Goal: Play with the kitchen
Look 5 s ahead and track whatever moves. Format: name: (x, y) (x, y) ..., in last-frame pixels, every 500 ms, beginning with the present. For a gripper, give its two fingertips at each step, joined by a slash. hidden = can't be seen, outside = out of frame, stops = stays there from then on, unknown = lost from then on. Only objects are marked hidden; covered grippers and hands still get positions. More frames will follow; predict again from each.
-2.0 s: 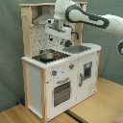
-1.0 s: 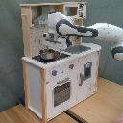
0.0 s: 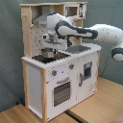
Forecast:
small steel pot: (48, 53) (53, 49) (57, 47) (62, 46) (66, 45) (68, 45) (68, 46) (69, 47) (71, 48) (72, 48) (73, 49)
gripper: (55, 53)/(55, 53) (59, 48)/(59, 48) (65, 46)/(65, 46) (68, 45)/(68, 45) (72, 44)/(72, 44) (73, 44)/(73, 44) (74, 46)/(74, 46) (74, 47)/(74, 47) (75, 47)/(75, 47) (77, 48)/(77, 48) (78, 49)/(78, 49)

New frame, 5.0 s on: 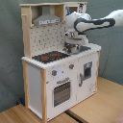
small steel pot: (73, 49) (75, 49) (77, 49) (79, 49) (81, 48) (82, 47) (81, 45) (80, 45) (77, 45) (75, 46) (74, 47)
gripper: (78, 49)/(78, 49) (80, 49)/(80, 49) (82, 49)/(82, 49) (84, 49)/(84, 49) (86, 48)/(86, 48) (87, 47)/(87, 47) (86, 46)/(86, 46) (85, 46)/(85, 46) (83, 47)/(83, 47) (81, 48)/(81, 48) (79, 50)/(79, 50)

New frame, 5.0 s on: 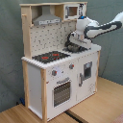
small steel pot: (74, 47) (74, 49) (73, 51) stops
gripper: (79, 50)/(79, 50) (79, 52)/(79, 52) (77, 54)/(77, 54) (75, 53)/(78, 55) (71, 50)/(78, 54) (69, 44)/(75, 48) (67, 39)/(75, 43) (65, 38)/(73, 42) (63, 38)/(72, 42) (63, 38)/(72, 42) (64, 37)/(73, 40)

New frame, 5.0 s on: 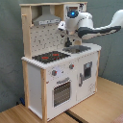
gripper: (64, 37)/(73, 40) (64, 35)/(74, 38) (64, 33)/(74, 36) (61, 33)/(72, 36) (57, 33)/(68, 36) (54, 35)/(64, 38) (51, 38)/(61, 40) (49, 42)/(58, 43) (47, 46)/(56, 47) (49, 56)/(57, 55) (53, 69)/(60, 66)

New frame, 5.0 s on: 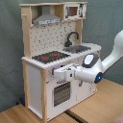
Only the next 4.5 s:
gripper: (53, 69)/(60, 66) (55, 74)/(62, 71) (51, 74)/(59, 71) (51, 74)/(55, 73) (53, 74)/(53, 74) stops

